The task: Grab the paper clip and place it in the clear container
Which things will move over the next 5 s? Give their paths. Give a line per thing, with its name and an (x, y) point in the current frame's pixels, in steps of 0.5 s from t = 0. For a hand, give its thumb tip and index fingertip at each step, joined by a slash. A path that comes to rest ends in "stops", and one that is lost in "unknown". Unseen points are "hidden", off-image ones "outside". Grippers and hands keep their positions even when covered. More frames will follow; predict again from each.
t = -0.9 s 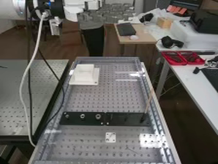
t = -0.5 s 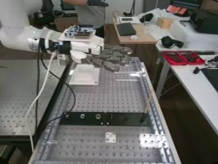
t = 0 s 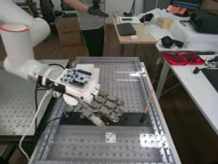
five-fingered robot hand: (106, 99)/(123, 103) (112, 111)/(122, 117) (116, 115)/(124, 122) (119, 119)/(126, 127) (121, 122)/(128, 131) (122, 123)/(130, 132) (123, 124)/(131, 133) (123, 127)/(131, 133) (123, 129)/(130, 134) (123, 125)/(131, 132) (128, 101)/(139, 106)
gloved human hand (left in image): (102, 12)/(109, 15) (107, 14)/(113, 17) (108, 17)/(114, 19) (110, 19)/(116, 21) (110, 21)/(116, 22) (111, 21)/(117, 23) (111, 22)/(117, 23) (111, 23)/(117, 24) (111, 24)/(117, 25) (111, 19)/(117, 21) (111, 7)/(116, 9)

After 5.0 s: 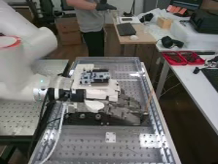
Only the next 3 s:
five-fingered robot hand: (128, 101)/(139, 106) (131, 59)/(140, 57) (134, 61)/(142, 61) (137, 63)/(144, 65) (132, 59)/(142, 63) (126, 56)/(139, 61) (122, 53)/(137, 59)
gloved human hand (left in image): (111, 7)/(116, 9) (112, 4)/(117, 4) (114, 8)/(119, 9) (115, 11)/(121, 13) outside outside outside

